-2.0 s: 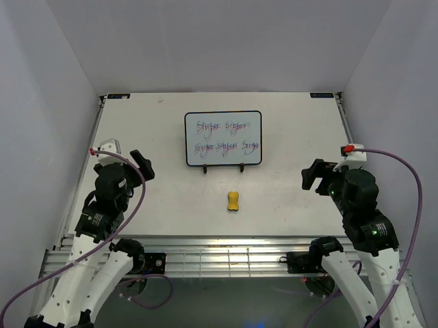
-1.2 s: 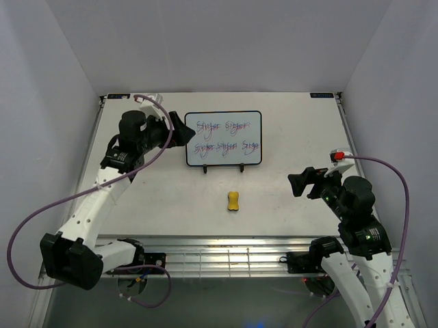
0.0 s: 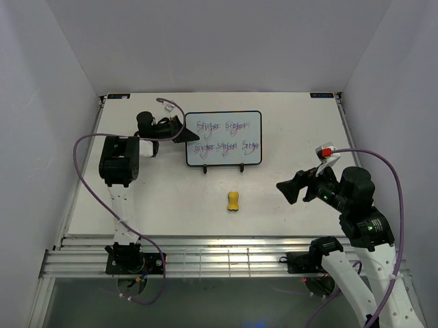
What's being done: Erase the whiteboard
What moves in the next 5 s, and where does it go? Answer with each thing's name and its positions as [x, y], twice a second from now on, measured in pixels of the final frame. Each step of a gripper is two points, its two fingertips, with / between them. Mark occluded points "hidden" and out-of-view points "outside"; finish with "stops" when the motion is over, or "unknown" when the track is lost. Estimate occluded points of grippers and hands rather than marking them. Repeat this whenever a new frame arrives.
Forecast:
black-framed whiteboard: [223, 138] [223, 138] [223, 138] [223, 138] [223, 129] [207, 95] [178, 99] [177, 124] [185, 132] [184, 131] [189, 138]
robot's left gripper: [198, 137]/[199, 138] [198, 143]/[197, 142] [198, 139]/[197, 139] [198, 139]/[198, 139] [198, 133]/[198, 133] [187, 107]/[187, 107] [150, 112]/[150, 112] [160, 138]/[160, 138] [167, 141]/[167, 141] [166, 141]/[166, 141] [168, 145]/[168, 145]
robot's right gripper: [277, 183]/[296, 174] [278, 183]/[297, 173] [277, 183]/[296, 174] [277, 184]/[295, 174] [277, 183]/[294, 174] [252, 186]/[267, 183] [222, 197]/[244, 192] [224, 198]/[243, 194] [228, 200]/[240, 197] [228, 199]/[237, 197] [233, 197]/[241, 196]

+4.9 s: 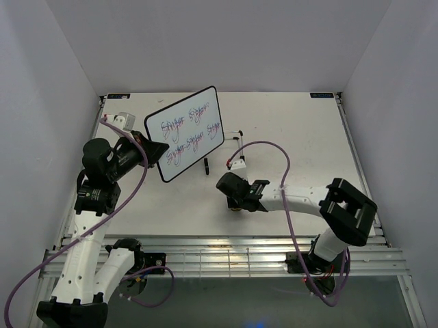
black-framed whiteboard: [185, 134] [211, 165] [221, 191] [222, 194] [222, 196] [222, 197] [222, 199] [222, 202] stops
yellow bone-shaped eraser: [235, 202] [251, 181] [215, 183] [201, 186] [199, 185] [204, 181] [193, 184] [211, 185] [201, 191] [208, 193] [215, 194]
robot's left gripper: [168, 144]/[168, 144] [187, 168]/[187, 168] [197, 189]/[197, 189] [197, 194]/[197, 194] [197, 194]/[197, 194] [197, 195]/[197, 195] [196, 197]/[196, 197] [197, 199]/[197, 199] stops
robot's right gripper: [231, 199]/[239, 197] [247, 181]/[255, 178] [211, 183]/[217, 178] [195, 183]/[201, 178] [197, 183]/[203, 179] [202, 179]/[208, 175] [188, 185]/[193, 180] [214, 182]/[220, 179] [199, 189]/[205, 185] [204, 196]/[209, 192] [219, 191]/[225, 189]

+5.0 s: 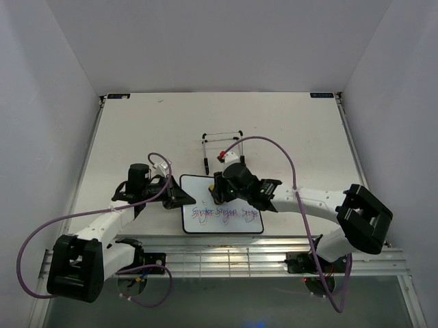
black-framed whiteboard: [222, 204] [220, 200] [220, 201] [220, 202] [220, 203] [220, 203] [220, 204] [221, 204] [220, 202] [218, 200] [216, 196]
yellow bone-shaped eraser: [216, 194] [203, 195] [231, 189] [227, 191] [227, 187] [241, 187] [233, 191] [220, 197] [239, 192] [253, 192] [252, 190]
robot's left gripper: [196, 201]/[196, 201] [194, 197]/[194, 197] [195, 197]/[195, 197] [195, 199]/[195, 199] [195, 199]/[195, 199] [195, 200]/[195, 200] [195, 200]/[195, 200] [195, 199]/[195, 199] [195, 198]/[195, 198] [192, 196]/[192, 196] [191, 192]/[191, 192]
robot's right gripper: [212, 193]/[218, 191] [196, 195]/[203, 192] [235, 184]/[241, 184] [220, 189]/[226, 187] [214, 187]/[220, 184] [241, 186]/[246, 185] [221, 192]/[226, 190] [213, 196]/[218, 193] [236, 191]/[241, 190] [250, 190]/[256, 190] [250, 186]/[255, 184]

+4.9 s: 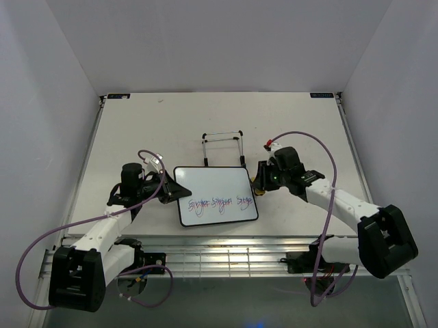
yellow bone-shaped eraser: [257, 187] [221, 209] [193, 213] [188, 214] [194, 209] [203, 202] [199, 212] [200, 215] [212, 210] [208, 211] [203, 210]
robot's right gripper: [252, 185]/[258, 184] [217, 209]/[222, 205] [189, 213]/[193, 208] [185, 213]/[189, 208] [192, 208]/[197, 203] [203, 200]/[209, 195] [195, 214]/[200, 208] [192, 219]/[197, 213] [213, 206]/[218, 202] [208, 211]/[213, 207] [184, 218]/[189, 212]

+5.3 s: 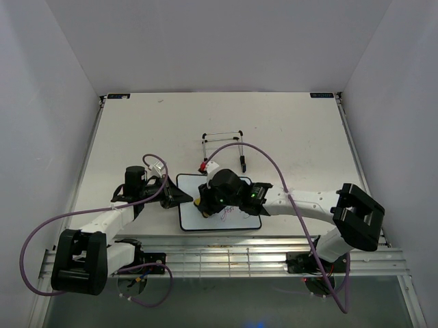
yellow bone-shaped eraser: [202, 208] [235, 205] [222, 213] [225, 211] [230, 208] [223, 211] [217, 214] [239, 211] [249, 209] [238, 207] [235, 206]
robot's right gripper: [199, 207]/[205, 203] [232, 204]/[238, 202] [220, 212]/[226, 209] [210, 215]/[215, 211] [235, 205]/[241, 204] [211, 213]/[217, 210] [210, 214]/[216, 212] [237, 209]/[243, 209] [251, 204]/[258, 204] [235, 206]/[240, 204] [226, 203]/[231, 201]

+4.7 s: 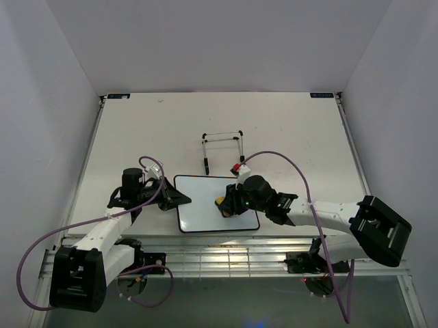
yellow bone-shaped eraser: [224, 207] [244, 205] [262, 206] [245, 216] [238, 213] [251, 208] [262, 197] [209, 205] [193, 191] [197, 189] [251, 185]
robot's right gripper: [219, 206]/[225, 204] [241, 203]/[246, 202] [260, 205]/[266, 205] [241, 213]/[246, 211] [234, 211]/[239, 209] [248, 205]/[253, 204] [258, 195]/[264, 195] [203, 204]/[207, 200] [189, 191]/[193, 187] [196, 189]/[200, 185] [249, 184]/[254, 183]

